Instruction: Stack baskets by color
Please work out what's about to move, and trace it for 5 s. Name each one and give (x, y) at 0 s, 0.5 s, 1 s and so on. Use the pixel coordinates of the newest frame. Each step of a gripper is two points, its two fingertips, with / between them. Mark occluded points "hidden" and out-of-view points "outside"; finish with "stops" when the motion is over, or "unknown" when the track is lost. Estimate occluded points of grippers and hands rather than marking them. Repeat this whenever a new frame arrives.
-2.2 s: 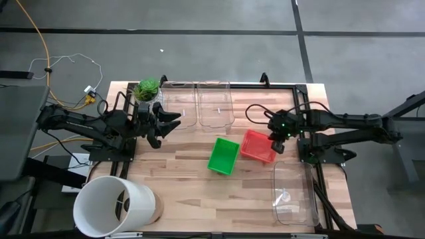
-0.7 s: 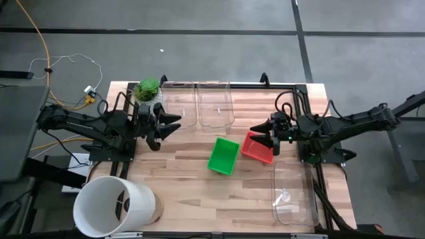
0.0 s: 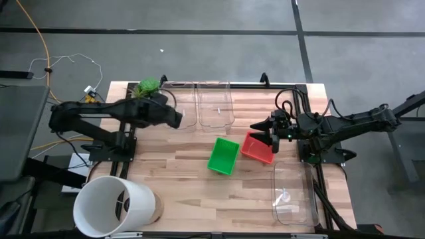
clear plastic basket: (179, 106) (179, 106) (179, 106) (179, 102) (178, 95) (203, 88) (222, 92) (219, 99) (219, 108) (218, 112) (217, 112)
clear plastic basket: (215, 106) (215, 106) (215, 106) (219, 105) (225, 104) (226, 104) (225, 105) (222, 107) (220, 110) (218, 112) (217, 113)
robot's left gripper: (165, 107)/(172, 110) (158, 117)/(165, 118) (161, 118)/(167, 118) (165, 123)/(165, 123) (164, 113)/(164, 113) (184, 97)/(184, 97) (202, 102)/(202, 102) (198, 107)/(198, 107) (197, 111)/(197, 111) (196, 107)/(201, 110) (197, 91)/(202, 96)
robot's right gripper: (249, 134)/(250, 127) (249, 134)/(250, 127) (249, 134)/(250, 127) (249, 134)/(250, 127) (249, 134)/(250, 127) (250, 131)/(250, 124) (251, 129)/(250, 121) (251, 129)/(250, 121) (250, 128)/(250, 120) stops

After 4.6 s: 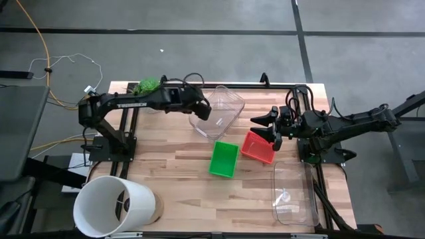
clear plastic basket: (294, 193) (294, 193) (294, 193) (294, 193) (294, 193) (294, 193) (294, 193) (295, 192) (296, 191) (262, 156) (243, 110)
robot's left gripper: (196, 106)/(202, 108) (194, 90)/(198, 97) (179, 113)/(179, 120) (181, 120)/(180, 128) (181, 124)/(180, 132) (181, 123)/(180, 131) (181, 123)/(180, 131) (181, 122)/(179, 130) (181, 122)/(179, 130) (180, 122)/(179, 130) (167, 115)/(162, 123)
robot's right gripper: (250, 128)/(250, 120) (250, 125)/(251, 117) (250, 125)/(251, 117) (250, 125)/(251, 117) (250, 127)/(250, 120) (267, 170)/(274, 164) (271, 188)/(281, 184) (269, 189)/(279, 187) (274, 191)/(275, 191) (257, 183)/(257, 183) (248, 131)/(248, 131)

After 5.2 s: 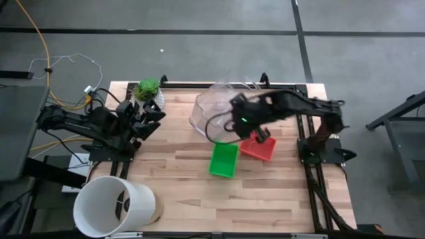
clear plastic basket: (228, 104) (224, 101) (229, 103) (233, 104) (226, 99) (224, 102) (223, 108) (221, 112) stops
robot's right gripper: (240, 122)/(240, 122) (229, 112)/(229, 112) (240, 119)/(240, 119) (248, 120)/(248, 120) (233, 116)/(233, 116) (232, 120)/(232, 120) (234, 124)/(234, 124) (234, 125)/(234, 125) (236, 124)/(230, 117) (255, 130)/(253, 121) (259, 133)/(259, 131)

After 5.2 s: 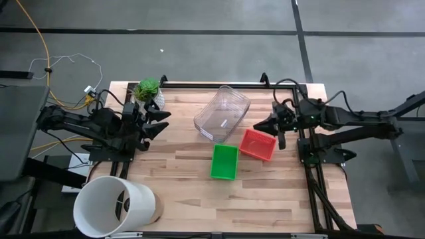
robot's left gripper: (170, 113)/(168, 122) (167, 124)/(166, 126) (158, 133)/(158, 133) (163, 140)/(163, 140) (164, 143)/(164, 143) (166, 142)/(166, 142) (168, 139)/(168, 139) stops
robot's right gripper: (254, 128)/(254, 128) (253, 127)/(253, 127) (253, 126)/(253, 126) (253, 126)/(253, 126) (253, 126)/(253, 126) (254, 128)/(254, 128) (254, 128)/(254, 128) (261, 126)/(261, 126) (272, 134)/(272, 134) (272, 138)/(272, 138) (266, 142)/(266, 142)

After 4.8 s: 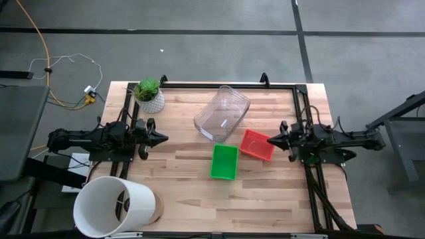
robot's left gripper: (168, 139)/(168, 139) (168, 139)/(168, 139) (168, 139)/(168, 139) (168, 139)/(168, 139) (168, 131)/(168, 131) (166, 144)/(166, 144) (165, 148)/(165, 148) stops

